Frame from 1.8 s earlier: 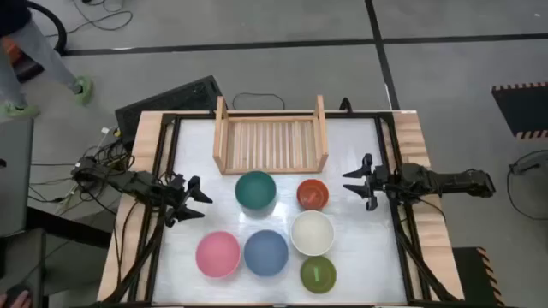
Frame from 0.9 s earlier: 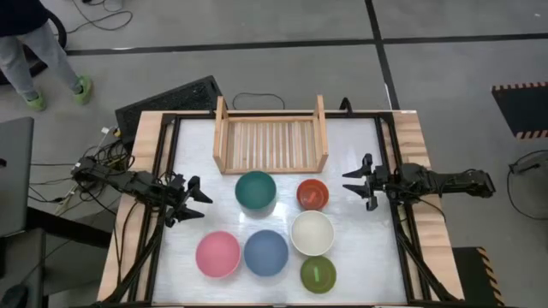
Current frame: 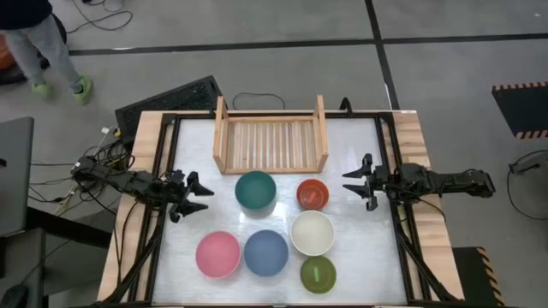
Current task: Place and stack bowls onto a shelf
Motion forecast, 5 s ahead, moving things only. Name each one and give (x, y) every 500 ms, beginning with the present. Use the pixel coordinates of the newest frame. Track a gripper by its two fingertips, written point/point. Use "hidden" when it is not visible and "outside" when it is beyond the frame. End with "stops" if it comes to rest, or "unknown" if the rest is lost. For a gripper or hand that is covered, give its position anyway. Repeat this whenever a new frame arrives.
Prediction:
robot's left gripper: (214, 197)/(208, 209) (210, 178)/(204, 185) (223, 177)/(230, 187) (263, 179)/(272, 189) (286, 163)/(296, 173) (288, 165)/(299, 175) (302, 172)/(308, 183) (305, 171)/(310, 183) (301, 169)/(307, 180) (301, 173)/(305, 182) (302, 177)/(304, 181)

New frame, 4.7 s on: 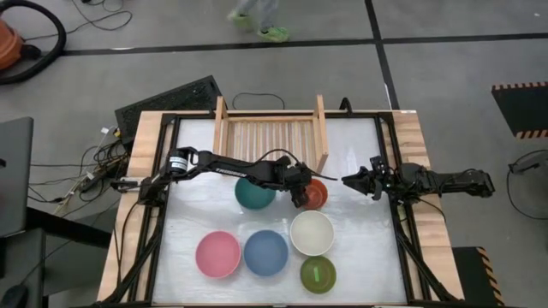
translucent orange bowl: (312, 194) (312, 194) (312, 194) (308, 194) (310, 194) (308, 190) (304, 187) (300, 183) stops
robot's left gripper: (301, 176)/(304, 183) (303, 180)/(305, 184) (302, 174)/(306, 181) (303, 181)/(303, 182) (305, 177)/(305, 177) (312, 176)/(312, 176) (312, 178)/(312, 178) (309, 169)/(309, 169) (299, 160)/(302, 172) stops

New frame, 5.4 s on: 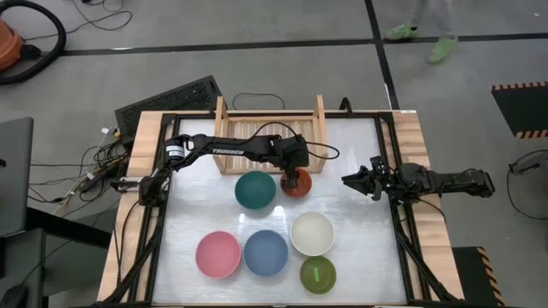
translucent orange bowl: (296, 183) (296, 183) (296, 183) (296, 183) (298, 183) (302, 182) (308, 181) (298, 185) stops
robot's left gripper: (300, 164)/(300, 173) (298, 166)/(299, 170) (298, 161)/(299, 170) (298, 167)/(298, 171) (298, 168)/(298, 168) (298, 167)/(298, 167) (307, 163)/(307, 163) (303, 161)/(303, 161) (294, 167)/(294, 177) (291, 166)/(292, 175) (288, 168)/(289, 174)

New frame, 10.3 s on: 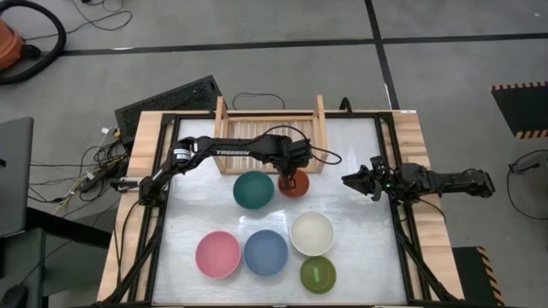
translucent orange bowl: (294, 183) (292, 182) (291, 182) (291, 183) (292, 183) (293, 185) (293, 186) (301, 181) (309, 172) (311, 174) (312, 178)
robot's left gripper: (292, 168)/(292, 168) (291, 167)/(291, 173) (292, 166)/(292, 166) (294, 168)/(294, 171) (293, 162)/(293, 170) (293, 168)/(294, 172) (293, 171)/(293, 171) (297, 166)/(297, 166) (304, 156)/(304, 156) (303, 164)/(303, 164) (306, 163)/(306, 163)

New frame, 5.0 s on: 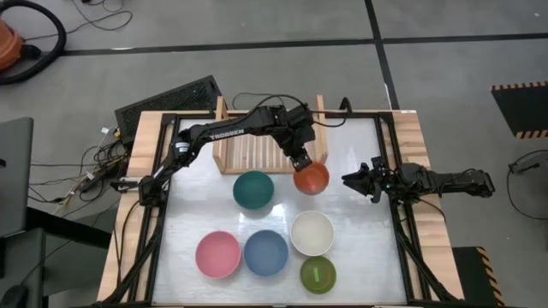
translucent orange bowl: (312, 178) (313, 172) (306, 125) (304, 122) (298, 129) stops
robot's left gripper: (306, 163)/(306, 163) (308, 162)/(308, 162) (295, 117)/(295, 117) (293, 113)/(293, 113) (287, 118)/(287, 118) (290, 118)/(290, 118) (291, 117)/(291, 118) (292, 111)/(298, 113) (298, 134)/(301, 139) (288, 182)/(286, 191) (283, 214)/(281, 224)
robot's right gripper: (344, 182)/(342, 177) (344, 180)/(342, 175) (344, 179)/(342, 174) (344, 169)/(344, 166) (345, 167)/(344, 164) (345, 167)/(344, 164) (345, 167)/(344, 164) (345, 167)/(344, 164) (344, 167)/(344, 164) (344, 168)/(344, 164) (344, 172)/(343, 169)

